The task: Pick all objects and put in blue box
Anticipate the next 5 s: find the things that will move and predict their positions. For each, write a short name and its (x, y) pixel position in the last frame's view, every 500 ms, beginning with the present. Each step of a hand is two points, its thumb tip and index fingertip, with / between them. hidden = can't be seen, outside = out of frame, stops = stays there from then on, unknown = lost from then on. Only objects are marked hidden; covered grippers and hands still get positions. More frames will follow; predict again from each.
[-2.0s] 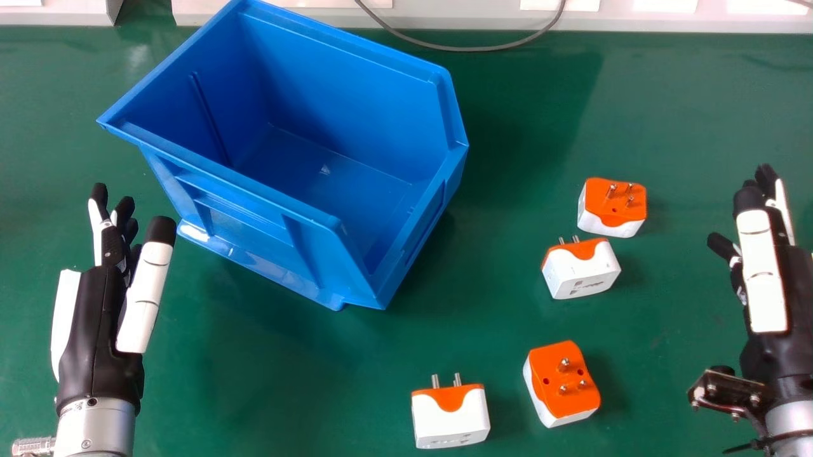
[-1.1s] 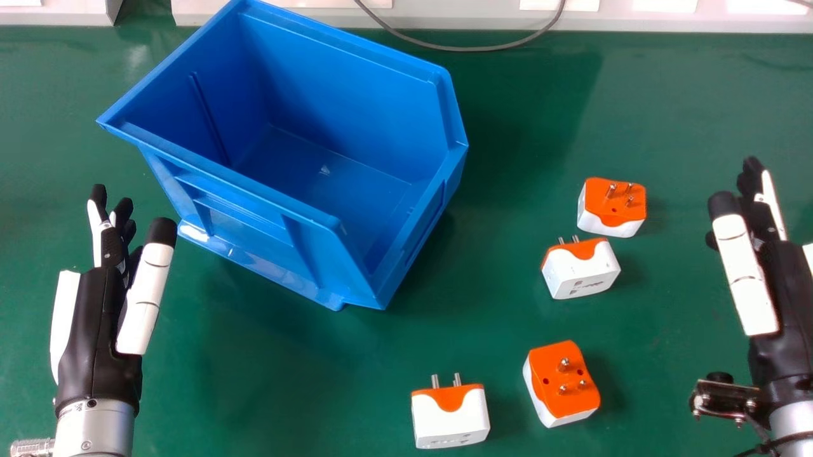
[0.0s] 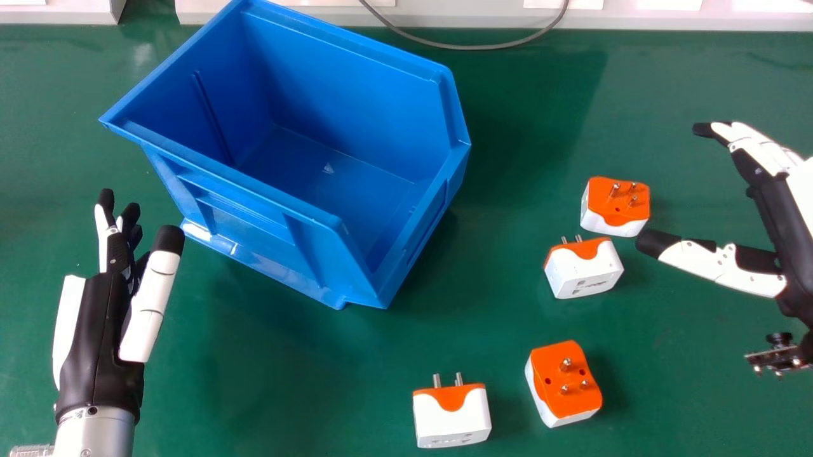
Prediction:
left robot hand: (171, 231)/(107, 193) (173, 231)/(104, 190) (171, 230)/(105, 190) (166, 226)/(107, 189) (161, 230)/(105, 194) (157, 230)/(102, 194) (152, 231)/(99, 194) (145, 235)/(93, 196) (138, 240)/(88, 198) (128, 254)/(75, 209) (114, 264)/(61, 213)
right robot hand: (642, 240)/(697, 129) (596, 281)/(633, 146) (581, 310)/(586, 168) (587, 316)/(574, 184) (601, 319)/(578, 198) (619, 267)/(605, 150) (638, 216)/(633, 102) (638, 223)/(630, 118) (638, 230)/(628, 135) (634, 244)/(620, 152) (630, 244)/(616, 154)

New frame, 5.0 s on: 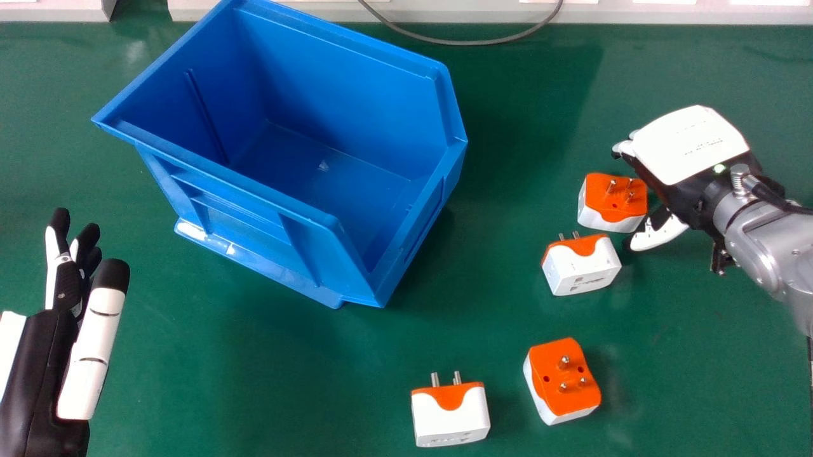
orange and white plug adapter: (614, 206) (614, 206) (607, 207) (608, 221) (611, 218) (626, 187) (614, 198) stops
left robot hand: (114, 264)/(61, 213) (103, 272)/(44, 217) (99, 281)/(38, 226) (88, 292)/(22, 235) (86, 293)/(19, 234) (98, 273)/(30, 215) (122, 254)/(62, 204) (129, 249)/(70, 202) (131, 247)/(70, 200) (129, 249)/(68, 202) (128, 254)/(67, 207)
right robot hand: (630, 244)/(616, 154) (626, 248)/(611, 161) (625, 246)/(602, 171) (631, 248)/(602, 188) (633, 248)/(611, 184) (647, 215)/(636, 152) (635, 141)/(633, 80) (642, 150)/(636, 91) (666, 183)/(626, 114) (669, 216)/(595, 128) (652, 237)/(556, 130)

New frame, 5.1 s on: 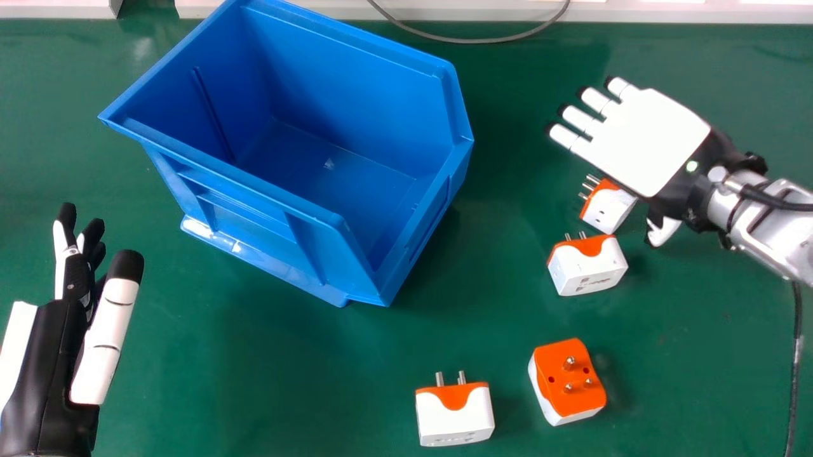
orange and white plug adapter: (614, 198) (610, 201) (606, 205) (602, 208) (607, 221) (610, 221) (619, 190) (598, 141) (516, 132) (442, 134) (377, 151)
left robot hand: (128, 255)/(67, 208) (102, 264)/(45, 215) (76, 274)/(22, 222) (50, 283)/(0, 228) (27, 297)/(0, 243) (26, 299)/(0, 244) (53, 285)/(6, 228) (101, 261)/(32, 207) (139, 241)/(73, 193) (165, 230)/(100, 186) (170, 232)/(106, 188)
right robot hand: (649, 241)/(549, 131) (641, 245)/(559, 149) (634, 250)/(568, 166) (626, 254)/(578, 184) (619, 255)/(582, 200) (618, 256)/(590, 201) (619, 227)/(600, 165) (590, 184)/(576, 115) (510, 181)/(488, 105) (438, 185)/(410, 106) (377, 199)/(345, 122)

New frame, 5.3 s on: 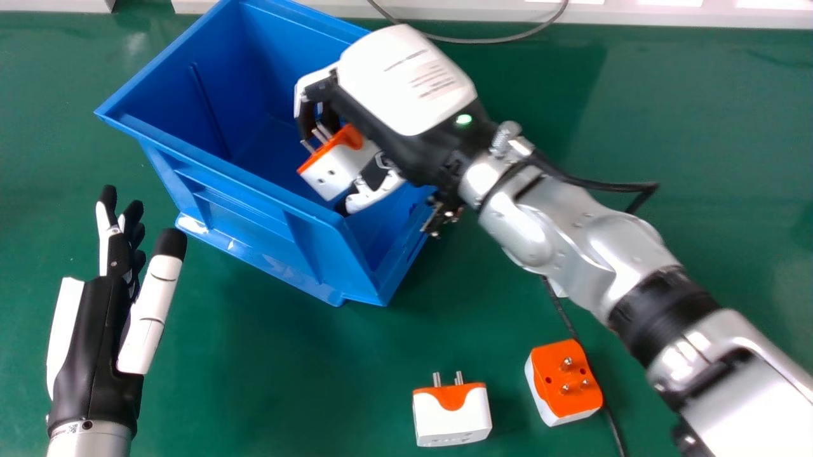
orange and white plug adapter: (338, 161) (325, 166) (325, 176) (319, 181) (280, 177) (232, 173) stops
left robot hand: (173, 234)/(109, 189) (177, 238)/(113, 193) (184, 239)/(117, 193) (194, 238)/(120, 190) (199, 237)/(120, 188) (191, 234)/(115, 189) (170, 229)/(106, 184) (161, 228)/(101, 182) (159, 228)/(97, 182) (155, 228)/(93, 182) (151, 228)/(88, 182)
right robot hand: (340, 208)/(306, 132) (330, 205)/(295, 137) (333, 211)/(298, 150) (328, 211)/(283, 125) (317, 195)/(264, 64) (362, 196)/(315, 36) (477, 227)/(452, 68) (563, 262)/(549, 121) (581, 283)/(564, 160) (576, 297)/(553, 191) (570, 311)/(542, 221)

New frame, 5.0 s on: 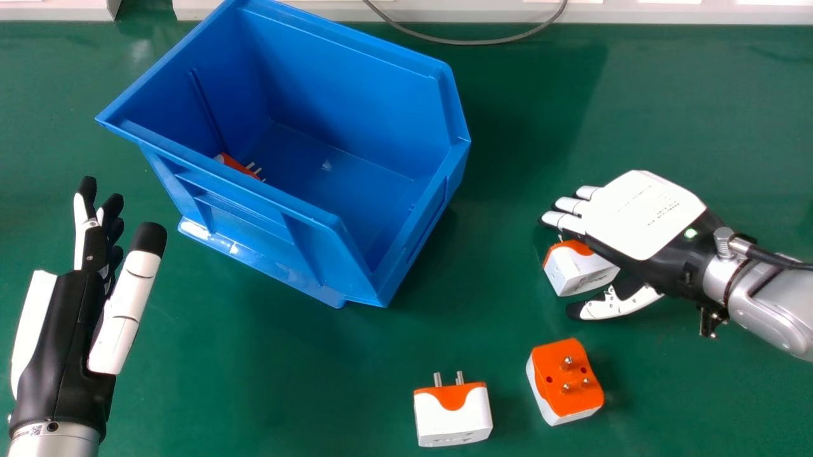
orange and white plug adapter: (582, 264) (582, 264) (578, 263) (588, 260) (600, 250) (504, 210) (409, 170) (314, 129) (307, 152) (300, 177) (300, 185)
right robot hand: (570, 311)/(542, 221) (569, 307)/(546, 222) (563, 302)/(542, 226) (568, 298)/(553, 237) (574, 289)/(561, 226) (479, 253)/(464, 185) (385, 216)/(368, 144) (290, 179)/(271, 103) (291, 193)/(271, 130) (305, 197)/(282, 138) (286, 182)/(260, 66)

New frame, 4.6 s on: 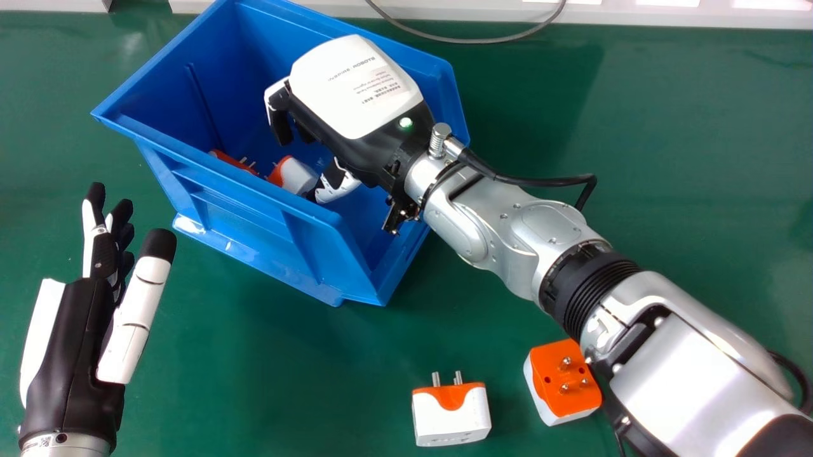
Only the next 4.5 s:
left robot hand: (161, 235)/(97, 187) (165, 227)/(100, 179) (173, 216)/(109, 169) (171, 215)/(109, 170) (166, 215)/(106, 171) (163, 214)/(103, 170) (162, 212)/(102, 167) (161, 209)/(100, 165) stops
right robot hand: (309, 197)/(285, 138) (281, 178)/(254, 48) (395, 212)/(440, 36) (504, 317)/(578, 173) (516, 375)/(584, 254) (521, 402)/(580, 295) (520, 407)/(569, 309) (522, 413)/(560, 323) (534, 420)/(561, 338) (546, 428)/(563, 352)

